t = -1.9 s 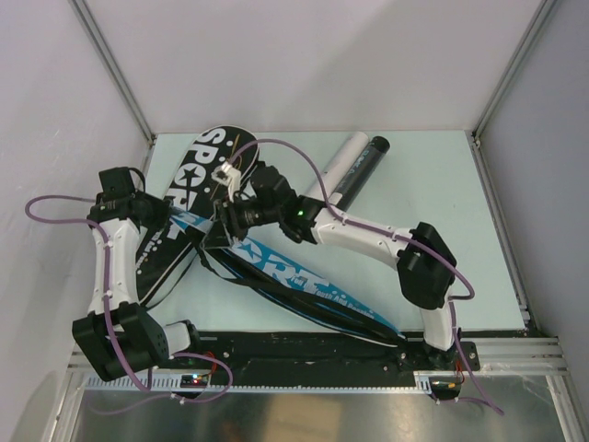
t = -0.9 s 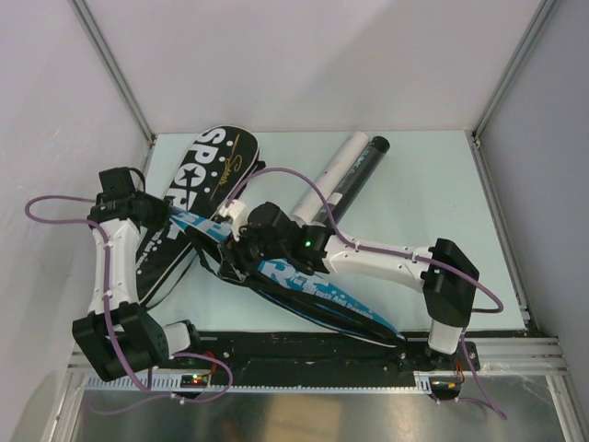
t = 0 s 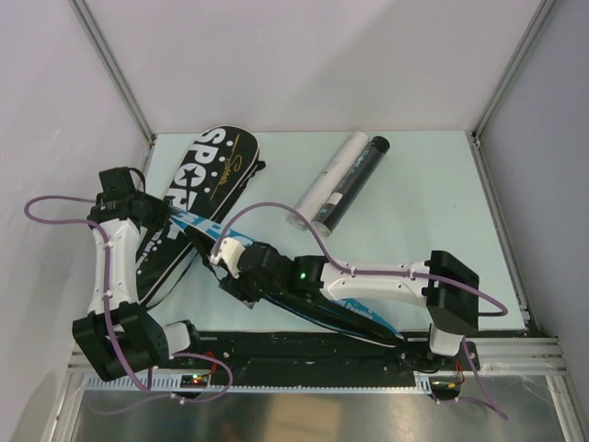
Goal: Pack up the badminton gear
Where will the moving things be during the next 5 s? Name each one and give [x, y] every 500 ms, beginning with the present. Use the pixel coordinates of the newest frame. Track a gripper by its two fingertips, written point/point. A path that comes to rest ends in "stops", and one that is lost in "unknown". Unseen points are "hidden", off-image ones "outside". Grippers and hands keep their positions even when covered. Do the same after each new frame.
blue racket bag: [283, 280] [285, 276] [286, 277] [284, 278] [281, 279] [284, 263] [286, 263] [287, 266] [289, 267] stops
robot's right gripper: [235, 293]/[244, 275] [257, 265]/[257, 265] [251, 260]/[255, 256] [245, 244]/[245, 244] [236, 220]/[236, 220] [240, 194]/[240, 194] [251, 219]/[255, 218] [246, 210]/[259, 204] [225, 226]/[230, 210] [216, 243]/[215, 228] [209, 235]/[208, 226]

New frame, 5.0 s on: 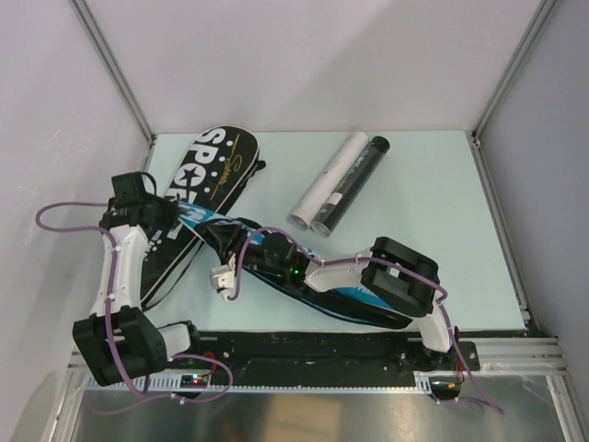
robot's right gripper: [209, 234]/[208, 226] [205, 232]/[204, 230] [204, 237]/[204, 235] [202, 243]/[201, 240] [205, 241]/[203, 237] [219, 230]/[222, 216] [216, 203]/[223, 191] [224, 215]/[230, 208] [235, 221]/[243, 214] [222, 239]/[226, 227] [212, 242]/[212, 235]

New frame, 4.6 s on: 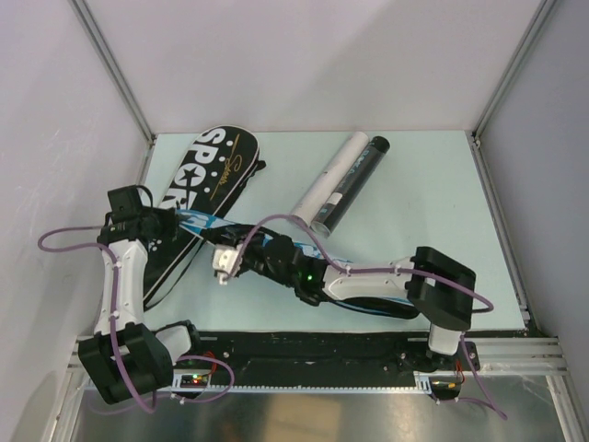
robot's right gripper: [224, 240]/[226, 229] [212, 244]/[211, 237] [211, 249]/[210, 246] [207, 251]/[205, 250] [203, 249]/[201, 247] [202, 248]/[200, 245] [204, 256]/[200, 253] [204, 248]/[202, 244] [200, 253]/[197, 250] [205, 246]/[201, 244] [205, 245]/[201, 244]

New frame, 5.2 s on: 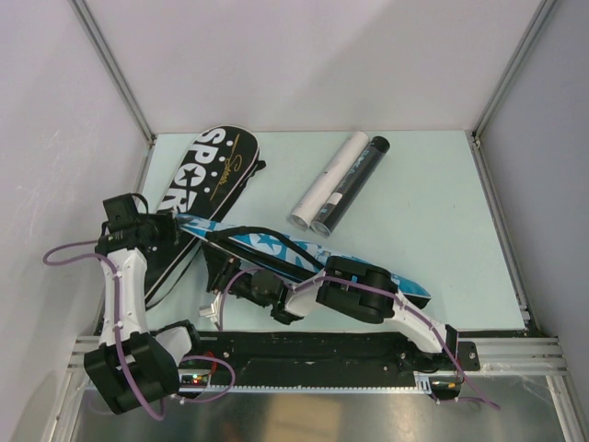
blue racket bag: [299, 261] [300, 259] [300, 257] [301, 256] [302, 253] [303, 248] [303, 246] [302, 243] [301, 241] [301, 235] [303, 227]
robot's right gripper: [206, 243]/[202, 242] [209, 245]/[205, 244] [207, 241]/[203, 239] [209, 235]/[206, 234] [209, 236]/[209, 236] [223, 244]/[223, 244] [238, 246]/[238, 246] [268, 250]/[268, 250] [292, 248]/[292, 248] [319, 240]/[319, 240] [344, 225]/[344, 225]

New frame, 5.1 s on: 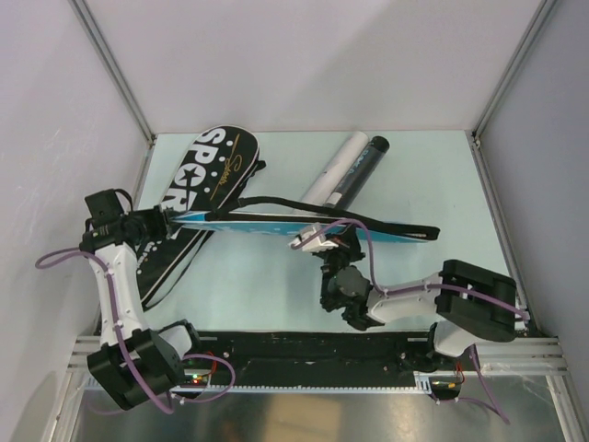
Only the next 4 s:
blue racket bag: [304, 226] [308, 216] [312, 214] [314, 222] [323, 241] [330, 264] [335, 280] stops
robot's left gripper: [185, 215]/[185, 215] [185, 213]/[184, 213] [188, 214]/[188, 214] [180, 214]/[180, 213] [202, 244]/[202, 243] [193, 272]/[197, 242] [172, 258]/[183, 228] [220, 237]/[245, 229] [219, 223]/[245, 234]
robot's right gripper: [353, 223]/[353, 223] [430, 213]/[430, 213] [474, 208]/[474, 208] [455, 221]/[455, 221] [473, 235]/[473, 235] [487, 241]/[491, 245] [465, 234]/[484, 253] [351, 240]/[381, 237] [377, 234]/[407, 232]

